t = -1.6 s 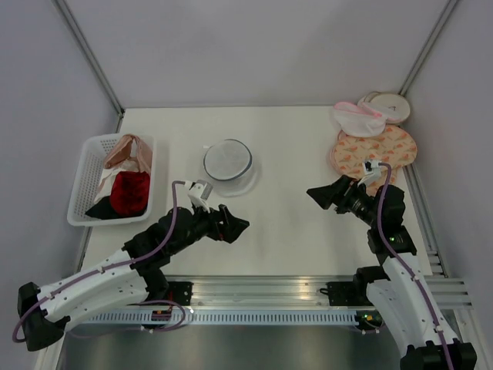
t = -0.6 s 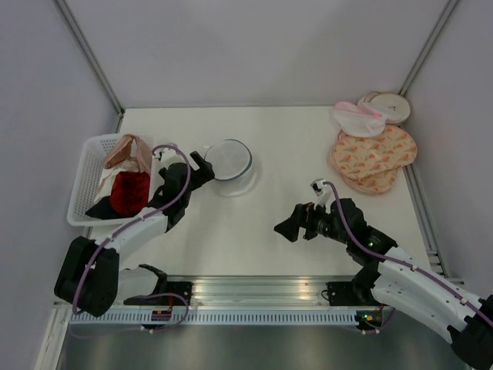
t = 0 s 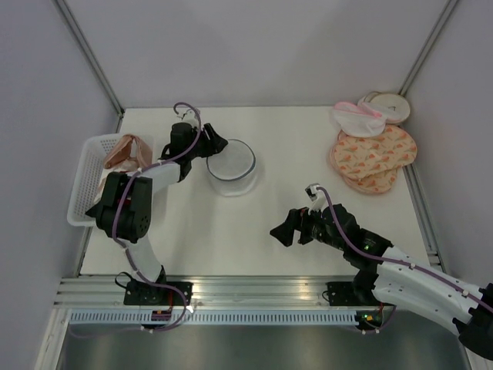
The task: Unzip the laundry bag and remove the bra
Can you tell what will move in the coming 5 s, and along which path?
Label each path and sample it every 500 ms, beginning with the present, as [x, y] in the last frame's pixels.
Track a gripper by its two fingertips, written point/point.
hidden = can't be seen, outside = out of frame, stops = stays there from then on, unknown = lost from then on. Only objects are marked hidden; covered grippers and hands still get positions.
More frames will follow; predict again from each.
white mesh laundry bag: [232, 167] [238, 186] [245, 205] [250, 218] [252, 223] [256, 221] [264, 209] [266, 206] [265, 205] [261, 201] [258, 201]
robot's left gripper: [216, 144]/[227, 142] [234, 161]/[234, 161] [248, 200]/[248, 200] [232, 206]/[232, 206] [233, 214]/[233, 214] [233, 223]/[244, 216] [229, 228]/[243, 229] [234, 221]/[252, 221] [264, 214]/[264, 214] [251, 210]/[251, 210] [250, 208]/[250, 208]
robot's right gripper: [271, 232]/[289, 225] [271, 231]/[289, 224] [272, 224]/[293, 220] [272, 221]/[286, 228] [263, 225]/[269, 234] [268, 218]/[268, 218] [282, 207]/[282, 207] [283, 207]/[283, 207] [287, 206]/[287, 206] [285, 204]/[304, 201] [258, 243]/[276, 235]

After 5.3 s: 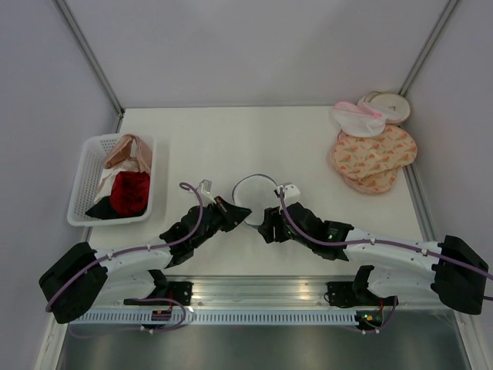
white mesh laundry bag: [257, 201] [256, 203] [257, 205] [258, 207] [260, 209] [260, 209] [263, 208] [277, 199] [276, 202] [272, 206] [267, 206]
robot's left gripper: [250, 210]/[250, 210] [249, 211]/[249, 211] [248, 214]/[248, 214] [249, 215]/[249, 215] [250, 215]/[250, 215] [251, 216]/[251, 216] [252, 216]/[252, 216] [266, 199]/[267, 199] [233, 205]/[253, 203] [252, 219]/[259, 216] [253, 215]/[253, 215]
robot's right gripper: [259, 229]/[273, 224] [267, 228]/[268, 227] [270, 230]/[271, 230] [266, 236]/[269, 235] [260, 240]/[266, 238] [265, 241]/[266, 240] [283, 233]/[283, 233] [290, 227]/[290, 227] [268, 233]/[268, 233] [256, 234]/[256, 234] [269, 236]/[269, 236]

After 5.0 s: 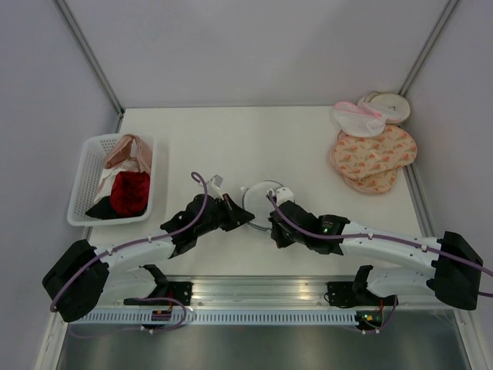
white mesh laundry bag: [267, 206] [273, 214] [271, 202] [261, 188] [260, 187] [260, 187] [262, 187] [263, 189] [266, 198] stops
robot's left gripper: [253, 215]/[253, 215] [256, 219]/[256, 219] [255, 197]/[256, 197] [228, 181]/[247, 178] [250, 226]/[263, 212] [257, 216]/[268, 198] [262, 203]/[262, 203] [262, 204]/[262, 204] [263, 213]/[263, 213] stops
robot's right gripper: [272, 235]/[272, 235] [312, 194]/[312, 194] [304, 200]/[304, 200] [296, 215]/[300, 214] [290, 215]/[296, 214] [290, 217]/[296, 217] [291, 219]/[295, 219] [281, 228]/[288, 226] [272, 228]/[280, 225] [272, 227]/[279, 225] [278, 228]/[278, 228]

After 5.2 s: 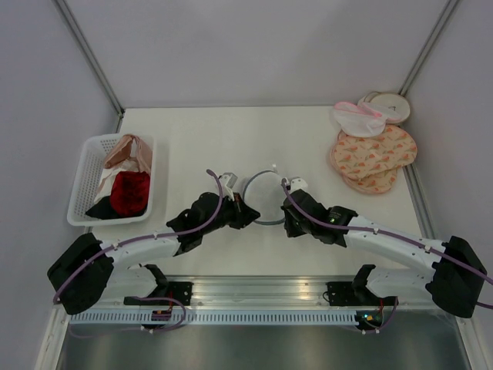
white mesh laundry bag: [266, 198] [272, 199] [278, 197] [286, 193] [286, 202] [284, 203] [281, 204] [273, 208] [274, 209] [275, 209] [278, 208]
robot's left gripper: [259, 213]/[259, 213] [259, 208]/[259, 208] [249, 208]/[262, 214] [239, 224]/[257, 221] [251, 216]/[265, 206] [257, 212]/[266, 206] [260, 207]/[260, 207] [240, 213]/[254, 204] [232, 202]/[251, 195] [259, 199]/[259, 199] [254, 199]/[255, 199]
robot's right gripper: [286, 226]/[286, 226] [304, 212]/[304, 212] [309, 209]/[309, 209] [282, 227]/[282, 227] [274, 229]/[274, 229] [276, 234]/[276, 234] [288, 232]/[288, 232] [302, 225]/[302, 225] [305, 225]/[305, 225] [308, 224]/[308, 224] [313, 224]/[313, 224]

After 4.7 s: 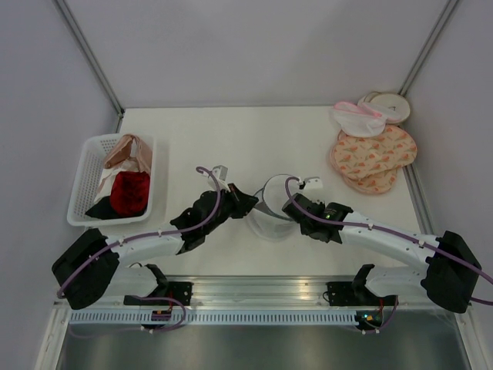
white mesh laundry bag: [275, 208] [280, 209] [263, 210] [265, 213] [263, 223] [264, 227] [264, 229] [264, 232] [271, 242] [270, 239] [268, 235]
taupe bra: [271, 212] [275, 214] [259, 215] [262, 214] [259, 222] [256, 229] [254, 231] stops
robot's left gripper: [257, 198]/[257, 198] [255, 201]/[255, 201] [247, 198]/[247, 198] [252, 189]/[252, 189] [247, 207]/[247, 207] [247, 206]/[247, 206] [243, 214]/[243, 214] stops
robot's right gripper: [311, 223]/[311, 223] [317, 224]/[317, 224] [302, 212]/[330, 213] [265, 198]/[291, 193] [257, 214]/[279, 211] [253, 225]/[272, 224] [246, 232]/[253, 231] [259, 225]/[259, 225] [259, 220]/[259, 220] [255, 230]/[255, 230] [250, 235]/[270, 227]

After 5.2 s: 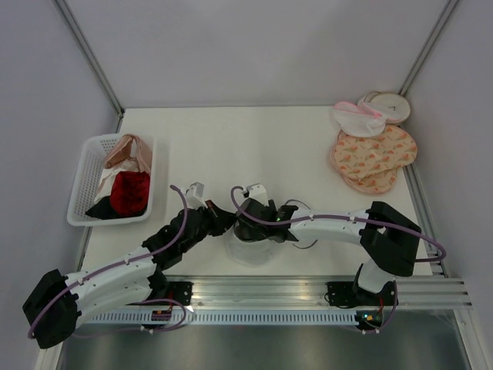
white mesh laundry bag: [266, 234] [266, 238] [267, 243] [255, 252] [248, 251] [270, 233] [273, 230] stops
taupe bra: [252, 235] [249, 235] [246, 235] [245, 237] [245, 234] [266, 218] [296, 198] [273, 197] [254, 194] [242, 191] [244, 196]
robot's left gripper: [238, 215]/[238, 215] [237, 217]/[237, 217] [236, 217]/[236, 217] [237, 215]/[237, 215] [239, 214]/[239, 214] [239, 216]/[239, 216] [234, 214]/[242, 212] [234, 196]/[249, 205] [226, 195]/[240, 216] [232, 196]/[254, 210] [233, 194]/[233, 194]
robot's right gripper: [247, 234]/[267, 226] [254, 228]/[254, 228] [254, 215]/[254, 215] [241, 240]/[241, 240] [245, 236]/[245, 236] [272, 184]/[272, 184] [291, 146]/[291, 146] [270, 149]/[270, 149] [245, 153]/[245, 153] [231, 155]/[231, 155] [230, 159]/[238, 153]

